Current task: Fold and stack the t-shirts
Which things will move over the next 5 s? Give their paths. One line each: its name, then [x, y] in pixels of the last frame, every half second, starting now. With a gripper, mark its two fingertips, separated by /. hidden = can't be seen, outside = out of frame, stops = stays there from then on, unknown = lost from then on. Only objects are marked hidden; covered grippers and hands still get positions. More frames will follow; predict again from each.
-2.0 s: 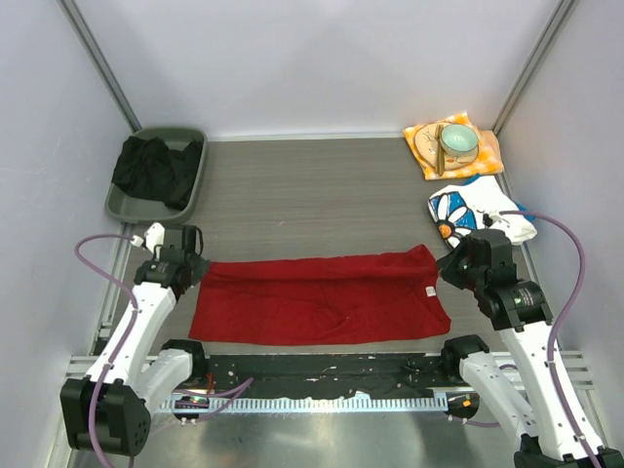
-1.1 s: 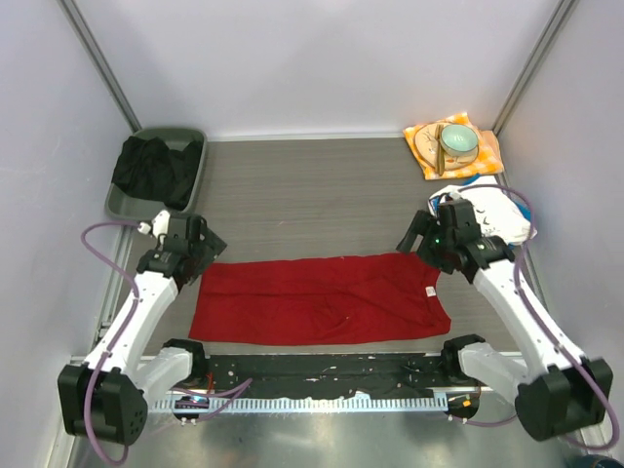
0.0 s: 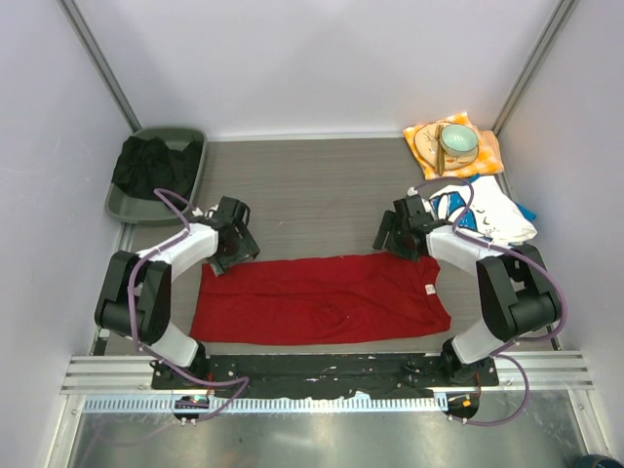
red t-shirt: [322, 298] [320, 278] [320, 266] stops
robot's left gripper: [228, 270]/[252, 256] [228, 255]/[251, 242] [234, 238]/[256, 223] [233, 239]/[255, 222] [233, 244]/[255, 227] [233, 246]/[255, 230] [233, 246]/[255, 229] [237, 246]/[259, 230] [237, 247]/[259, 231] [230, 250]/[252, 234] [222, 249]/[244, 232]
robot's right gripper: [377, 247]/[399, 255] [373, 225]/[395, 234] [373, 220]/[398, 230] [371, 239]/[390, 245] [375, 246]/[385, 248] [375, 249]/[376, 249] [365, 273]/[381, 272] [359, 254]/[392, 254] [358, 235]/[387, 242] [306, 231]/[332, 233] [286, 247]/[311, 247]

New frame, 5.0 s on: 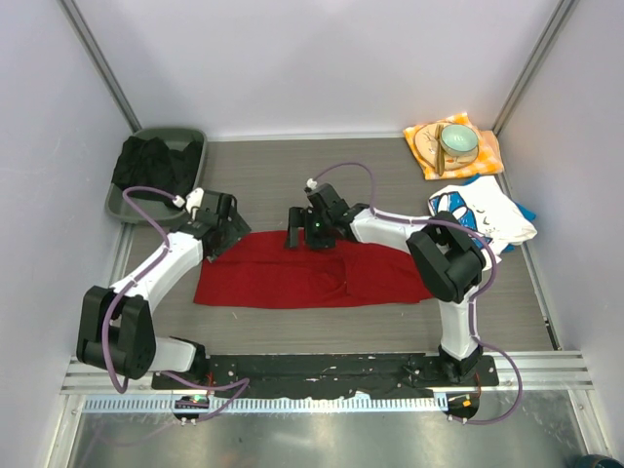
red t-shirt: [320, 267] [320, 268] [320, 270] [321, 271] [325, 264] [330, 256] stops
robot's left gripper: [222, 249]/[243, 231] [221, 252]/[243, 234] [220, 257]/[242, 239] [222, 256]/[244, 239] [222, 251]/[244, 233] [224, 247]/[246, 229] [232, 231]/[248, 220] [232, 239]/[247, 228] [236, 233]/[244, 228] [232, 243]/[243, 236] [230, 240]/[243, 232]
robot's right gripper: [285, 248]/[310, 248] [281, 262]/[305, 259] [284, 284]/[309, 278] [293, 266]/[321, 259] [308, 248]/[335, 246] [319, 224]/[346, 226] [321, 228]/[347, 230] stops

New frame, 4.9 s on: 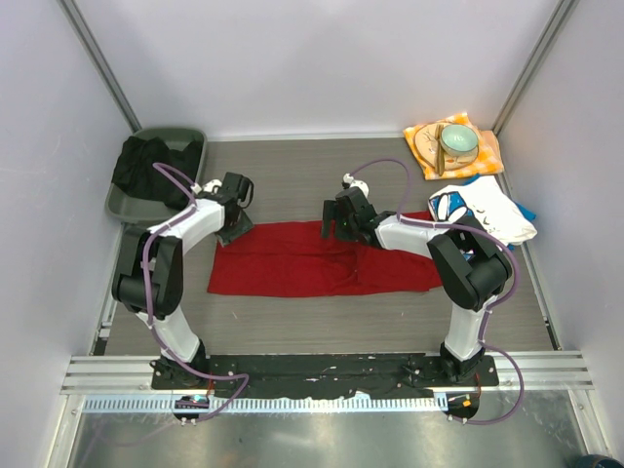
red t-shirt: [330, 256] [330, 256] [330, 256] [330, 256] [330, 256] [330, 256] [330, 256] [330, 256] [328, 252] [327, 246] [313, 233]
robot's left gripper: [230, 241]/[243, 232] [230, 240]/[241, 233] [232, 239]/[236, 237] [234, 238]/[234, 238] [228, 234]/[228, 234] [212, 280]/[237, 260] [215, 246]/[241, 225] [225, 247]/[251, 226] [227, 258]/[253, 238] [225, 252]/[251, 232] [224, 252]/[250, 232]
robot's right gripper: [322, 233]/[347, 234] [322, 233]/[347, 234] [322, 233]/[347, 234] [322, 232]/[347, 234] [322, 233]/[347, 234] [322, 233]/[347, 234] [322, 231]/[350, 233] [360, 198]/[392, 206] [378, 216]/[407, 227] [372, 210]/[399, 223] [341, 168]/[364, 181]

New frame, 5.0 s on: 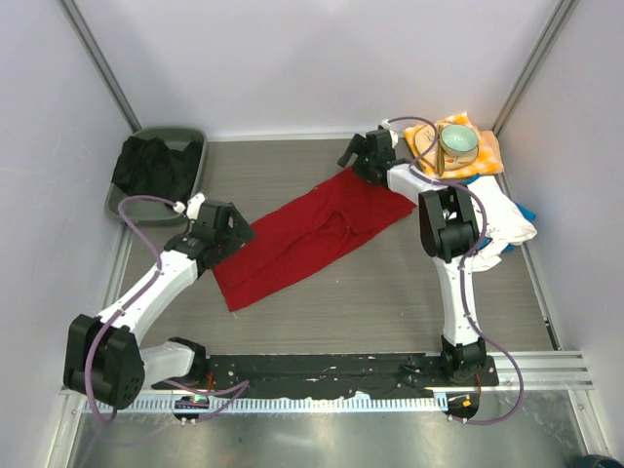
red t-shirt: [311, 231] [311, 225] [317, 224] [328, 232] [344, 244] [354, 253] [354, 253] [354, 252] [348, 246] [334, 230] [332, 228]
robot's left gripper: [224, 253]/[250, 233] [232, 265]/[258, 247] [241, 272]/[268, 256] [283, 301]/[312, 290] [352, 322]/[386, 320] [341, 326]/[377, 326] [264, 271]/[297, 259] [240, 273]/[273, 260] [237, 271]/[268, 256] [243, 272]/[273, 257] [254, 291]/[283, 278]
robot's right gripper: [338, 165]/[361, 178] [324, 152]/[344, 165] [339, 117]/[362, 130] [357, 138]/[383, 151] [369, 155]/[398, 167] [372, 162]/[402, 173] [333, 201]/[358, 209] [324, 205]/[348, 213] [315, 199]/[339, 206] [297, 183]/[320, 191] [308, 180]/[335, 186]

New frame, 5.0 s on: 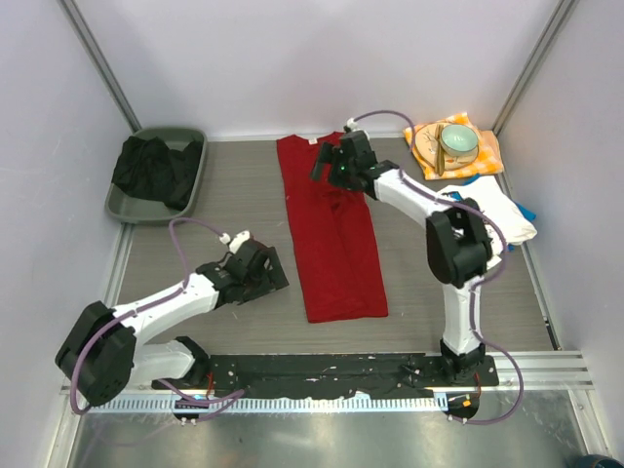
red t-shirt: [331, 228] [331, 228] [331, 228] [330, 229] [327, 229] [326, 230] [324, 232] [321, 234] [318, 226] [318, 214] [318, 207]
robot's left gripper: [256, 293]/[286, 281] [290, 308]/[320, 299] [313, 310]/[332, 302] [318, 308]/[318, 308] [306, 309]/[307, 309] [307, 307]/[307, 307] [305, 308]/[305, 308] [291, 316]/[291, 316] [283, 297]/[284, 297] [281, 268]/[281, 268] [288, 235]/[288, 235]
robot's right gripper: [311, 176]/[339, 183] [367, 212]/[400, 217] [382, 239]/[414, 245] [378, 250]/[409, 255] [365, 294]/[390, 297] [363, 309]/[378, 312] [366, 316]/[366, 316] [357, 323]/[357, 323] [347, 299]/[347, 299] [349, 266]/[350, 266] [353, 234]/[353, 234]

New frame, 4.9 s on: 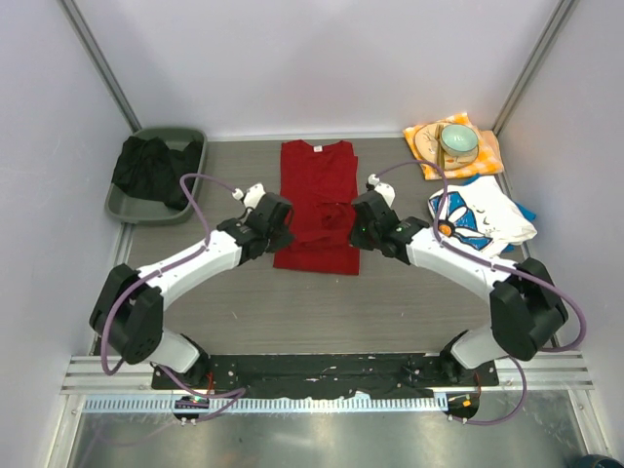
robot's left gripper: [287, 237]/[287, 237] [288, 220]/[288, 220] [277, 217]/[301, 200] [256, 195]/[278, 175] [263, 222]/[284, 201] [271, 211]/[291, 190] [271, 211]/[291, 190] [264, 212]/[283, 190] [262, 210]/[281, 189] [242, 226]/[259, 203] [237, 228]/[253, 204]
robot's right gripper: [352, 237]/[353, 237] [352, 213]/[352, 214] [351, 205]/[358, 207] [344, 175]/[371, 186] [319, 206]/[349, 211] [312, 211]/[341, 216] [307, 204]/[335, 210] [308, 187]/[335, 194] [293, 170]/[321, 175] [276, 195]/[301, 198] [279, 200]/[300, 202]

